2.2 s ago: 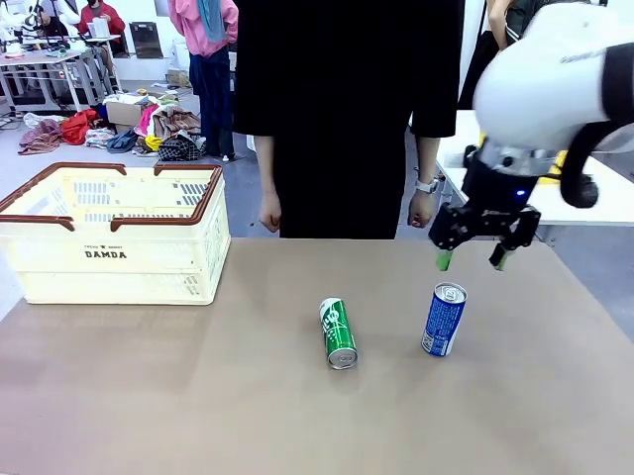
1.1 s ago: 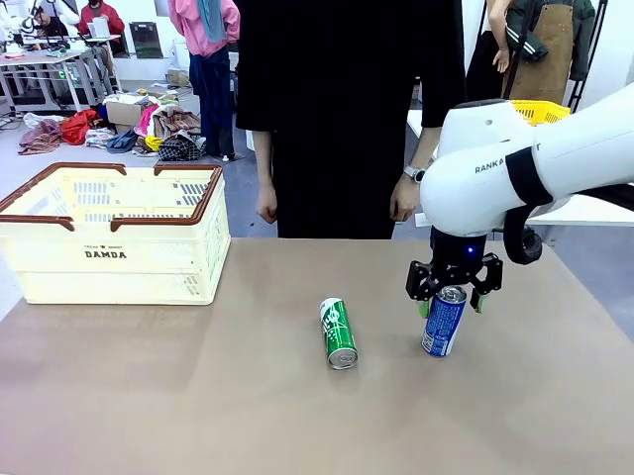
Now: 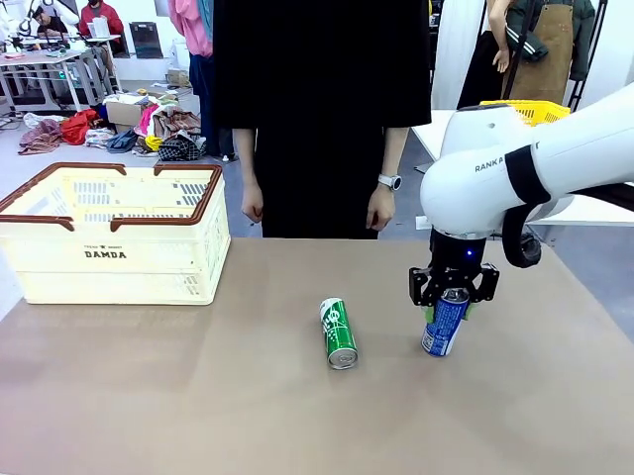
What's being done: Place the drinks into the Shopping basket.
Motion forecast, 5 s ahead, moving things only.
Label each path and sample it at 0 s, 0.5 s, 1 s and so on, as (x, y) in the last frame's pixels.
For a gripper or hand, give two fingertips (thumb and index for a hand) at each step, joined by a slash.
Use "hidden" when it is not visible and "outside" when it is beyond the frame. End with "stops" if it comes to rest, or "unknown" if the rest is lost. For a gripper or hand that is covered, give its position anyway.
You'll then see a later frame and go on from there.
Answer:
blue drink can: (446, 322) (471, 276) (493, 245) (461, 242) (332, 227) (266, 257) (261, 293) (267, 299) stops
hand on the right: (368, 227)/(375, 230) (378, 225)/(386, 228) (379, 225)/(387, 228) (380, 229)/(388, 232) (375, 226)/(383, 228) (375, 226)/(383, 228) (375, 226)/(383, 229) (378, 228)/(386, 230) (380, 229)/(388, 232) (382, 231)/(390, 234) (384, 234)/(392, 236)
robot's right gripper: (461, 319)/(430, 320) (492, 265)/(459, 267) (510, 243)/(476, 247) (487, 236)/(451, 243) (343, 216)/(311, 224) (268, 251)/(239, 258) (277, 291)/(248, 297) (285, 294)/(256, 301) (293, 277)/(249, 287) (354, 167)/(304, 170) (496, 190)/(464, 156)

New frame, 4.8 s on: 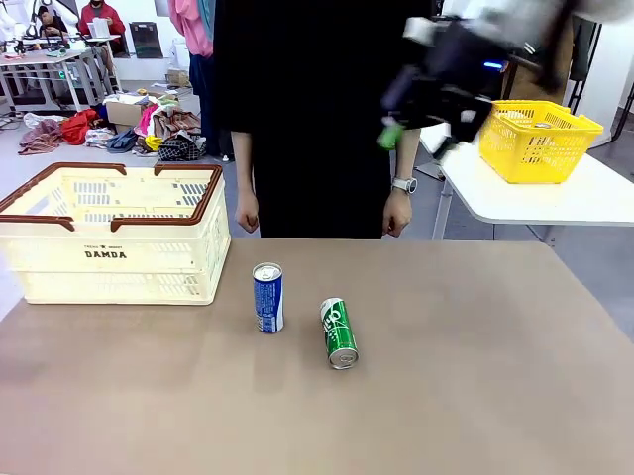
robot's left gripper: outside outside outside outside (104, 96)/(108, 159) (227, 181)/(193, 209) (229, 176)/(196, 207) (266, 228)/(216, 229) (290, 267)/(233, 269) (281, 274)/(227, 274) (290, 267)/(237, 271)
robot's right gripper: (434, 163)/(388, 146) (604, 258)/(590, 207) outside/(629, 212) outside stops

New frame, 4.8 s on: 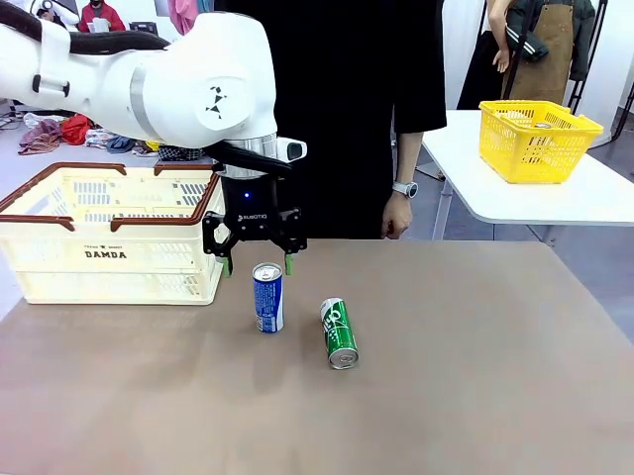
blue drink can: (268, 298) (268, 298) (268, 298) (268, 298) (268, 298) (270, 298) (267, 297) (247, 245) (237, 213) (223, 183) (198, 131)
robot's left gripper: (288, 271)/(233, 273) (285, 263)/(235, 267) (290, 270)/(245, 274) (294, 285)/(248, 288) (297, 294)/(251, 298) (289, 293)/(257, 294) (286, 293)/(258, 294) (263, 245)/(234, 247) (256, 205)/(225, 207) (255, 205)/(225, 208) (220, 121)/(193, 130)

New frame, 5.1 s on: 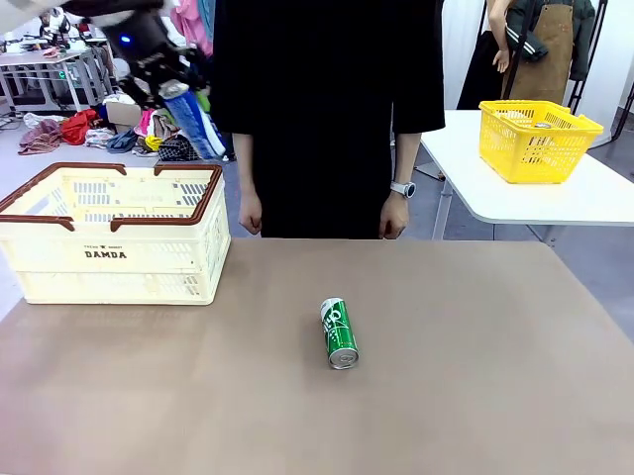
blue drink can: (193, 121) (122, 140) (128, 211) (138, 232) (143, 241) (145, 243) (150, 245) (155, 247) stops
hand on the right: (380, 237)/(388, 238) (381, 237)/(389, 238) (381, 236)/(389, 238) (380, 235)/(389, 238) (380, 234)/(388, 237) (380, 234)/(389, 237) (378, 232)/(387, 237) (375, 230)/(384, 235) stops
robot's left gripper: (207, 112)/(180, 122) (135, 138)/(110, 145) (142, 209)/(117, 214) (149, 235)/(123, 237) (154, 235)/(128, 236) (154, 236)/(129, 236) (161, 238)/(137, 238) (164, 237)/(139, 236) (158, 217)/(118, 218) (146, 135)/(107, 154) (136, 100)/(130, 146)

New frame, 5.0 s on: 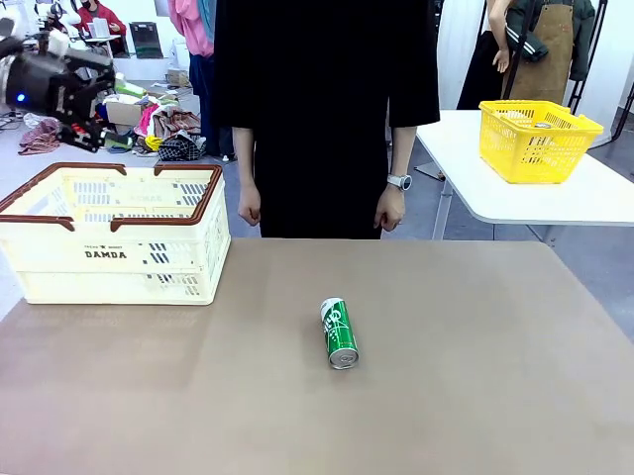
blue drink can: (537, 147) (537, 147) (537, 147) (537, 147) (537, 147) (536, 104) (500, 129) (436, 185) (413, 230) (421, 276) (430, 321)
hand on the left: (257, 220)/(253, 225) (258, 222)/(255, 227) (262, 225)/(258, 230) (314, 235)/(308, 238) (306, 233)/(300, 237) (303, 232)/(297, 237) (284, 229)/(280, 235) (262, 224)/(258, 229) (255, 221)/(251, 226) stops
hand on the right: (374, 227)/(383, 230) (377, 228)/(385, 230) (378, 227)/(386, 230) (432, 142)/(443, 143) (526, 125)/(541, 125) (521, 94)/(536, 91) (480, 130)/(498, 135) (422, 179)/(444, 189) (400, 207)/(427, 218) (400, 236)/(430, 245) (400, 265)/(434, 273)
robot's left gripper: (136, 100)/(130, 146) (118, 139)/(123, 191) (115, 128)/(121, 180) (115, 129)/(121, 181) (188, 96)/(178, 153) (335, 122)/(298, 168) (320, 107)/(284, 155) (356, 218)/(307, 241) (142, 108)/(113, 167) outside outside

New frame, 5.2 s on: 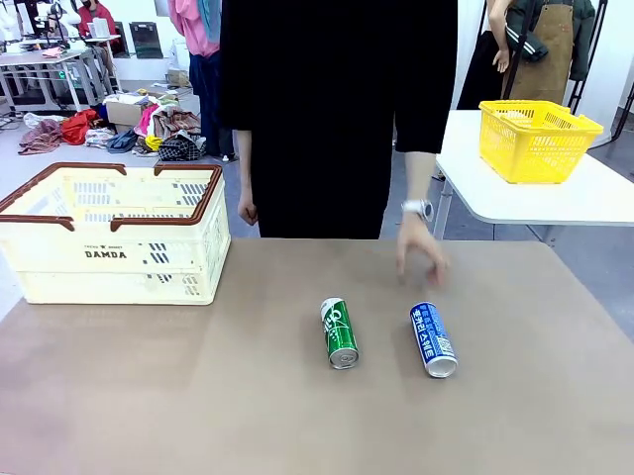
green Sprite can: (339, 333) (339, 333) (339, 333) (339, 333) (339, 333) (339, 333) (339, 333) (339, 333) (339, 333) (333, 332) (325, 328)
hand on the right: (400, 277)/(435, 284) (396, 260)/(420, 266) (391, 242)/(406, 247) (389, 228)/(396, 232) outside outside (377, 224)/(384, 227) (373, 228)/(379, 232) (369, 231)/(376, 235) stops
robot's left gripper: outside (227, 221)/(196, 260) (331, 233)/(288, 254) (332, 229)/(288, 254) (356, 292)/(300, 298) (373, 308)/(325, 319) (362, 329)/(318, 342) (362, 347)/(317, 359) (358, 347)/(313, 355) (351, 343)/(318, 346) (336, 345)/(317, 346)

